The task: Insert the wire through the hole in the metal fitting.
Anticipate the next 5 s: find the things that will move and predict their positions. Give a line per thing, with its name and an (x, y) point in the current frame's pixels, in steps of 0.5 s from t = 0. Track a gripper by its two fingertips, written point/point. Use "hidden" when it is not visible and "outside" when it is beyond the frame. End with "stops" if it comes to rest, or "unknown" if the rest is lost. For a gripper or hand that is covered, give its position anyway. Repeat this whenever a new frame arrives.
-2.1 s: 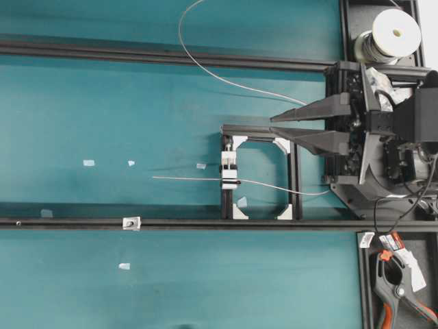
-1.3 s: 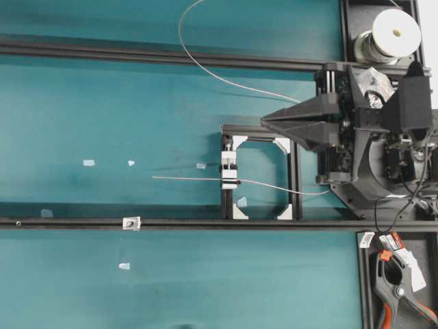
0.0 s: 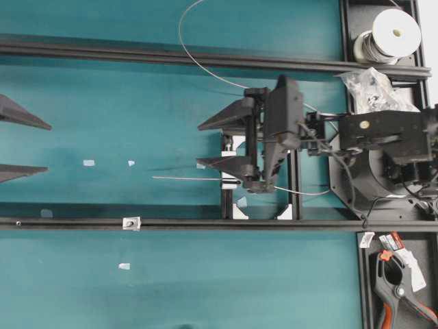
robot's left gripper: (53, 125)/(48, 176) (66, 133)/(60, 181) stops
robot's right gripper: (202, 166)/(205, 127) (188, 171)/(192, 135) (183, 179)/(187, 144) (183, 188)/(188, 154) (179, 193)/(184, 159) (180, 189)/(184, 165) (182, 186)/(185, 167) (183, 183)/(185, 171) (185, 177)/(185, 176) (184, 175)/(184, 174) (189, 171)/(189, 170)

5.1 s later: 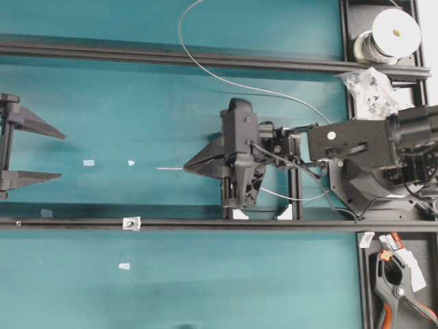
robot's left gripper: (66, 134)/(61, 182) (59, 131)/(54, 180) (54, 147)/(45, 196) (58, 155)/(49, 203) (67, 165)/(57, 211) (69, 166)/(58, 212) (69, 167)/(59, 213) (69, 173)/(57, 219) (73, 187)/(58, 234) (83, 194)/(69, 240) (83, 195)/(69, 240)
robot's right gripper: (191, 169)/(191, 168) (193, 170)/(193, 169) (202, 192)/(202, 191) (196, 204)/(196, 203) (200, 213)/(200, 212) (199, 216)/(199, 216) (195, 222)/(195, 221) (195, 222)/(195, 221) (193, 223)/(193, 222) (190, 225)/(190, 225) (187, 227)/(187, 226)

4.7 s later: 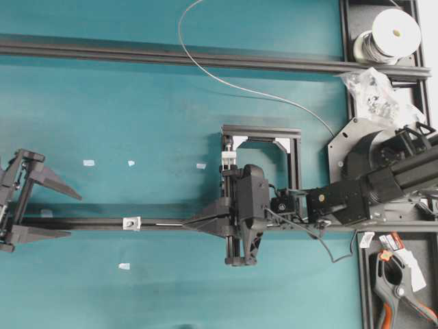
robot's left gripper: (83, 195)/(69, 240) (84, 195)/(70, 240) (84, 195)/(70, 240) (87, 195)/(72, 241) (86, 196)/(72, 241) (87, 196)/(73, 241) (87, 196)/(73, 241) (89, 196)/(75, 242) (93, 198)/(80, 243) (104, 202)/(90, 247) (119, 208)/(107, 252)
robot's right gripper: (190, 226)/(190, 225) (183, 228)/(183, 227) (180, 228)/(180, 227) (178, 228)/(178, 227) (175, 224)/(175, 223) (172, 225)/(172, 224) (166, 222)/(166, 221) (158, 221)/(158, 220) (147, 224)/(147, 224) stops

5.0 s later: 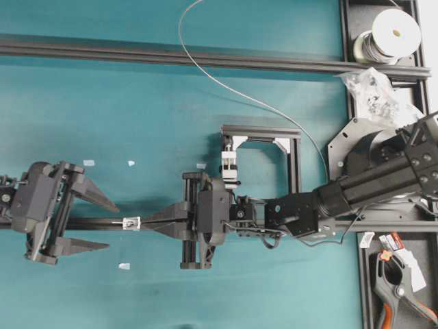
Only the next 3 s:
robot's left gripper: (119, 208)/(107, 252) (122, 211)/(112, 252) (117, 231)/(117, 231) (117, 231)/(117, 231) (117, 231)/(117, 231) (116, 231)/(116, 231) (95, 224)/(95, 224)
robot's right gripper: (146, 224)/(146, 223) (146, 224)/(146, 223) (146, 224)/(146, 223) (146, 224)/(146, 223) (146, 225)/(146, 224) (143, 247)/(147, 205) (146, 246)/(149, 204)

